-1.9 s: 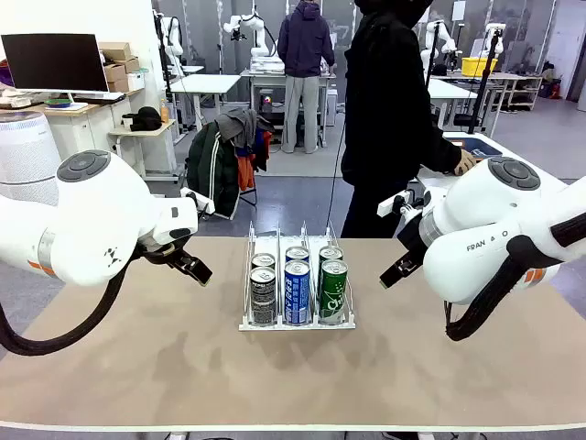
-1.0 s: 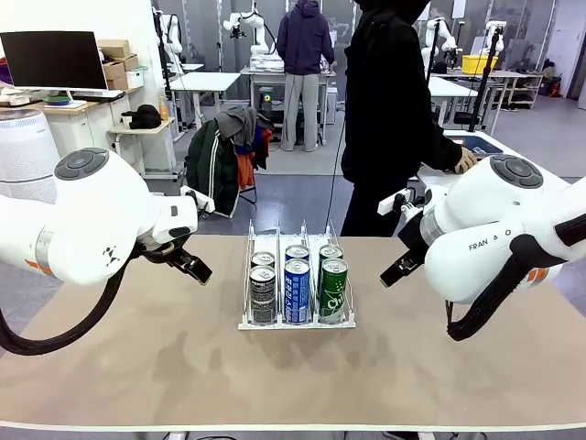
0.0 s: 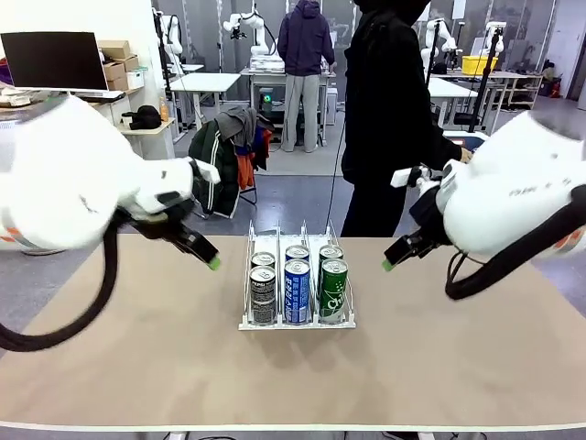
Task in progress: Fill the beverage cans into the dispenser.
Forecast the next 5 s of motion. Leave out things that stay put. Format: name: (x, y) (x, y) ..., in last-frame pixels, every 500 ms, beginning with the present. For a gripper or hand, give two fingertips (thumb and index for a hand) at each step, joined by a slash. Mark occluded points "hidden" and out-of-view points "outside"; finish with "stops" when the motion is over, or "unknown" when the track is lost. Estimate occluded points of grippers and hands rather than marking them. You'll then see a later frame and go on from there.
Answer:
robot's left gripper: (217, 270)/(189, 252) (160, 218)/(135, 199) (128, 198)/(96, 176) (135, 199)/(105, 177) (134, 199)/(104, 177) (134, 199)/(104, 177) (133, 195)/(103, 172) (95, 129)/(77, 102) (92, 64)/(76, 41) (90, 67)/(74, 44) (84, 58)/(68, 36)
robot's right gripper: (418, 255)/(387, 267) (455, 193)/(429, 205) (472, 162)/(447, 172) (473, 156)/(449, 167) (501, 91)/(489, 99) (510, 38)/(499, 39) stops

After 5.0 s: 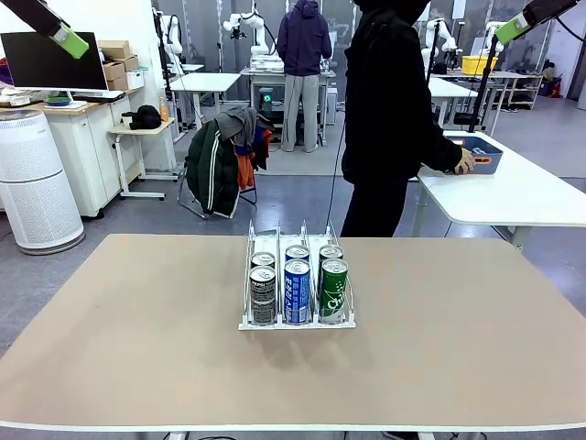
blue plastic basket: (467, 155) (467, 155) (467, 155) (467, 155) (467, 155) (467, 155) (467, 155) (467, 155) (467, 149) (466, 133) (465, 117)
hand on the left: (467, 151)/(475, 164) (467, 151)/(475, 164) (467, 151)/(475, 164) (467, 151)/(475, 164) (467, 151)/(475, 164) (467, 151)/(475, 164) (467, 151)/(475, 164) (469, 150)/(476, 162) (470, 142)/(477, 153) (471, 124)/(479, 136) (471, 106)/(481, 118)
robot's left gripper: (84, 58)/(68, 36) (82, 46)/(70, 26) (86, 47)/(79, 26) (94, 38)/(83, 19) stops
robot's right gripper: (510, 36)/(498, 39) (510, 36)/(498, 39) (510, 36)/(498, 39) (510, 36)/(498, 39) (511, 36)/(498, 38) (516, 26)/(498, 27) (515, 33)/(498, 34) stops

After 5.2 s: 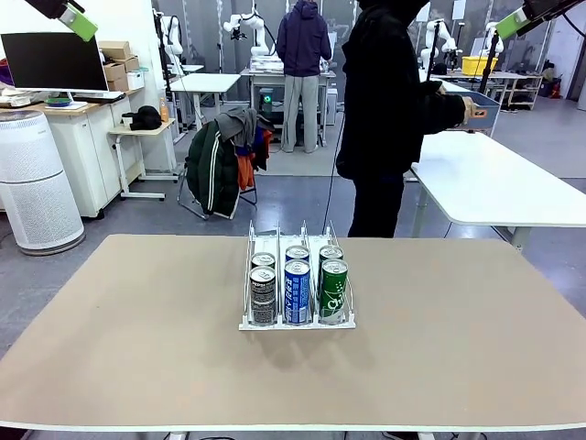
blue Pocari Sweat can: hidden hidden (418, 120) hidden hidden hidden hidden hidden (291, 143) (289, 124) (246, 97)
blue plastic basket: (465, 111) (442, 117) (407, 124) (336, 131) (300, 133) (295, 138) (291, 143) (287, 147) (291, 149) (296, 152) (297, 151)
hand on the left: (472, 99)/(482, 111) (424, 105)/(434, 118) (369, 110)/(376, 125) (291, 113)/(287, 129) (258, 117)/(249, 127) (252, 122)/(242, 130) (246, 126)/(235, 133) (251, 130)/(243, 136) (281, 135)/(287, 141) (283, 119)/(289, 130) (252, 94)/(248, 112)
hand on the right: (439, 93)/(446, 93) (437, 102)/(447, 99) (424, 111)/(436, 107) (370, 119)/(381, 120) (343, 119)/(353, 126) (338, 123)/(349, 131) (334, 126)/(345, 135) (330, 129)/(342, 140) (335, 130)/(346, 143) (338, 134)/(349, 147) (339, 134)/(350, 147)

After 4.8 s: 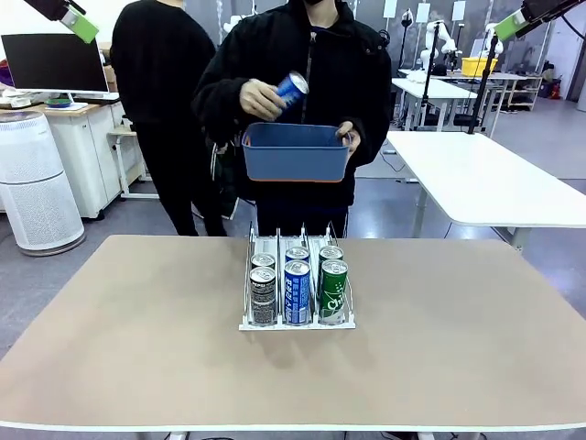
blue Pocari Sweat can: (285, 95) (187, 100) (178, 108) (172, 116) (173, 119) (176, 122) (177, 123) (175, 124) (173, 125) (172, 124) (170, 121)
hand on the left: (279, 89)/(286, 105) (211, 103)/(190, 123) (203, 112)/(183, 131) (197, 117)/(178, 139) (197, 119)/(178, 143) (200, 121)/(181, 145) (201, 123)/(181, 147) (199, 124)/(180, 148) (197, 125)/(178, 149) (196, 123)/(176, 147) (194, 122)/(173, 144)
robot's left gripper: (93, 39)/(82, 19) (93, 39)/(82, 19) (93, 39)/(82, 19) (93, 39)/(82, 19) (93, 39)/(82, 19) (93, 39)/(82, 19) (94, 41)/(82, 22) (135, 70)/(117, 55) (151, 93)/(133, 77) (154, 102)/(135, 86) (159, 106)/(140, 92)

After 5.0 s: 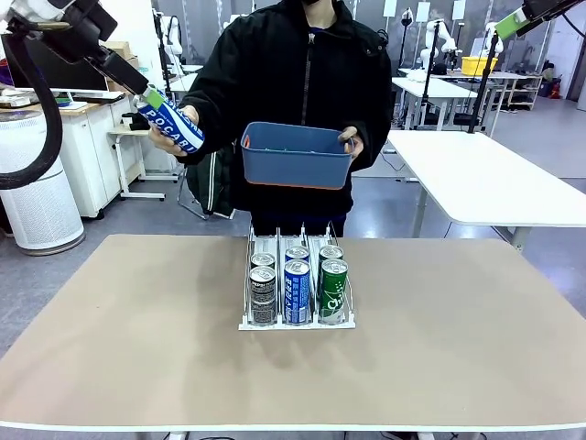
hand on the left: (194, 122)/(173, 144) (194, 120)/(172, 141) (193, 119)/(170, 140) (192, 120)/(169, 141) (191, 120)/(168, 142) (195, 121)/(173, 144) (190, 120)/(171, 145) (177, 112)/(166, 147) (177, 113)/(167, 148) (176, 112)/(156, 143) (174, 112)/(146, 138)
robot's left gripper: (159, 106)/(140, 92) (164, 110)/(144, 98) (167, 113)/(148, 102) (168, 116)/(149, 106) (170, 117)/(155, 109) (168, 117)/(162, 114) (168, 120)/(156, 113) (161, 121)/(156, 118) stops

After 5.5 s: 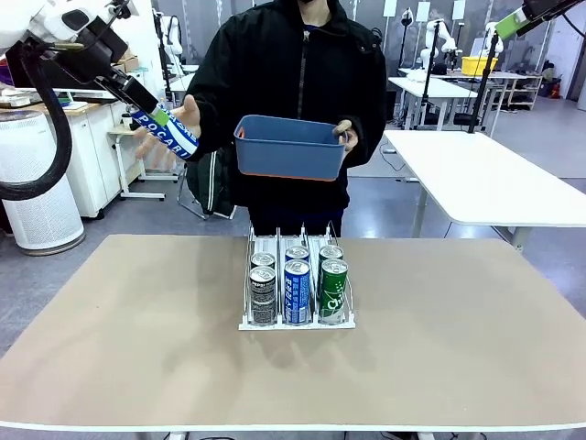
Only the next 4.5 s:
blue Pocari Sweat can: (164, 127) (164, 127) (177, 153) (191, 179) (209, 213) (225, 238) (235, 243) (258, 264) (280, 285) (294, 297)
hand on the left: (173, 112)/(136, 134) (241, 130)/(240, 156) (245, 128)/(244, 154) (248, 126)/(248, 153) stops
robot's left gripper: (165, 124)/(153, 117) (165, 124)/(153, 117) (168, 145)/(158, 135) (185, 171)/(178, 160) (215, 221)/(211, 206) (222, 236)/(219, 221) (235, 243)/(230, 228) (276, 281)/(272, 261) (292, 300)/(291, 279) (296, 299)/(297, 278)

